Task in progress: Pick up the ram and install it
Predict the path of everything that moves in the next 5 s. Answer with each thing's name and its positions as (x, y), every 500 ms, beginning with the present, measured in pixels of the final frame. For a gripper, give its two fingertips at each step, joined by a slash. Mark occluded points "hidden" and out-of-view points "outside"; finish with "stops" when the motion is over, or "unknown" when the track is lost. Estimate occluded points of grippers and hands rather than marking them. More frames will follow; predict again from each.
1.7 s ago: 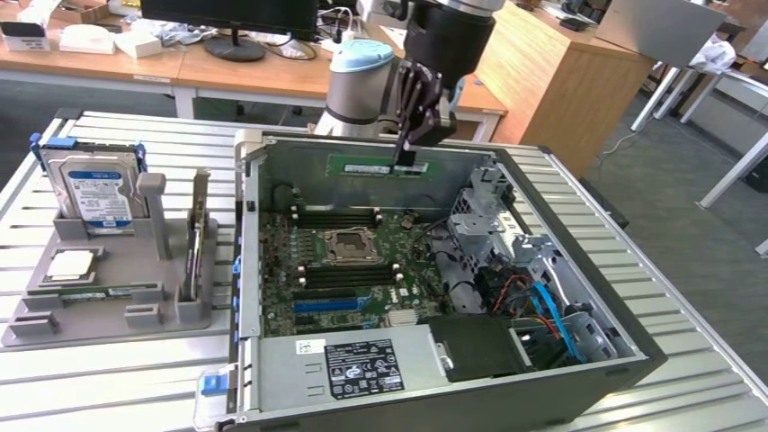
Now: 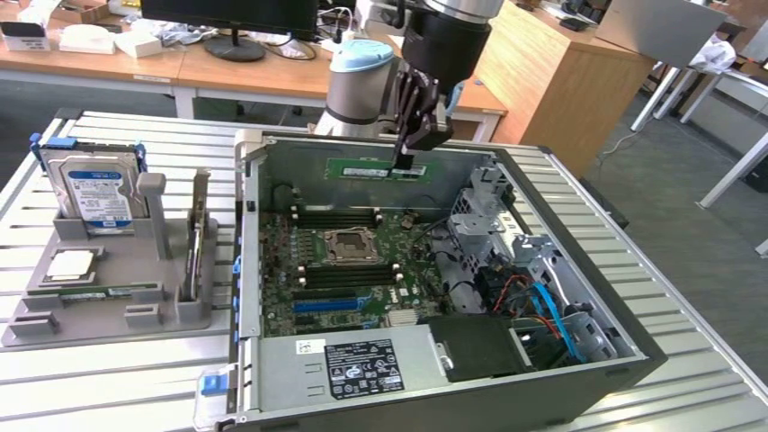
green RAM stick: (379, 170) (377, 174) (376, 179) (375, 183) (375, 187) (374, 191) (373, 195) (372, 198) (372, 201) stops
gripper: (399, 166)/(399, 166) (398, 170)/(398, 171) (396, 174)/(397, 175) (395, 178)/(395, 179) (394, 182)/(394, 183) (393, 186)/(393, 187) (392, 189)/(392, 190) (391, 193)/(391, 193) (390, 196)/(390, 196) stops

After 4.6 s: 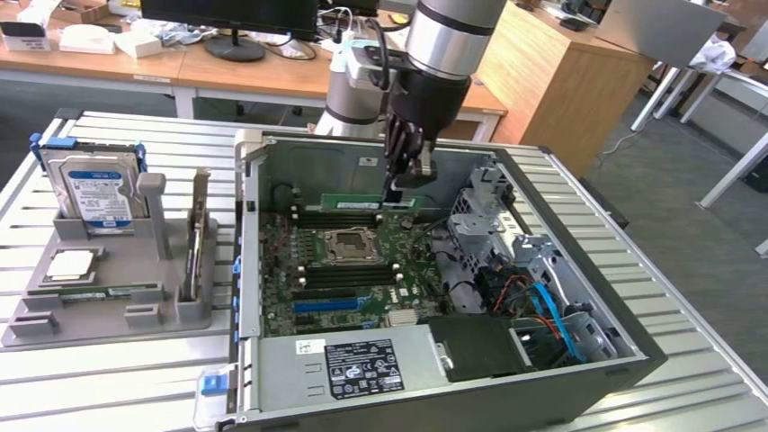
green RAM stick: (371, 204) (370, 206) (370, 208) (370, 210) (370, 211) (369, 212) (368, 213) (368, 214) (367, 216) stops
gripper: (389, 199)/(389, 200) (388, 201)/(389, 202) (388, 204)/(388, 205) (387, 206)/(388, 206) (387, 206)/(387, 207) (387, 207)/(387, 208) (387, 207)/(387, 208) (387, 208)/(387, 209) (386, 210)/(386, 211) stops

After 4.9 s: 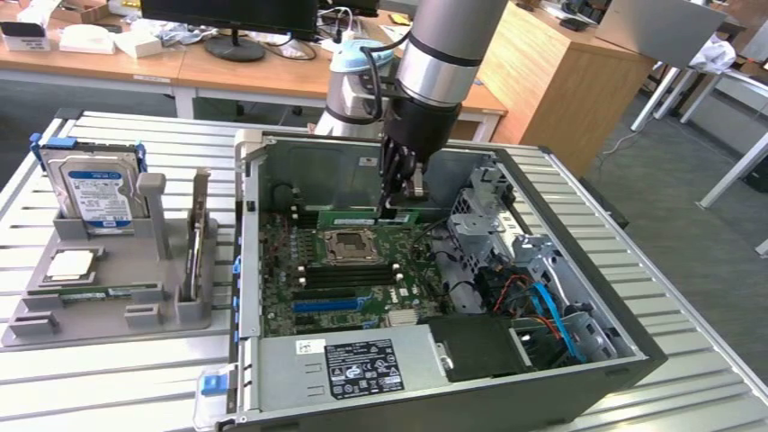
green RAM stick: (366, 220) (365, 223) (364, 226) (363, 228) (363, 230) (363, 231) (362, 232) (362, 234) (362, 236) stops
gripper: (384, 215)/(385, 216) (383, 219)/(384, 219) (383, 222)/(383, 222) (382, 224)/(382, 224) (382, 224)/(382, 225) (382, 225)/(382, 225) (381, 227)/(381, 227) (380, 229)/(381, 230) (380, 231)/(380, 232) stops

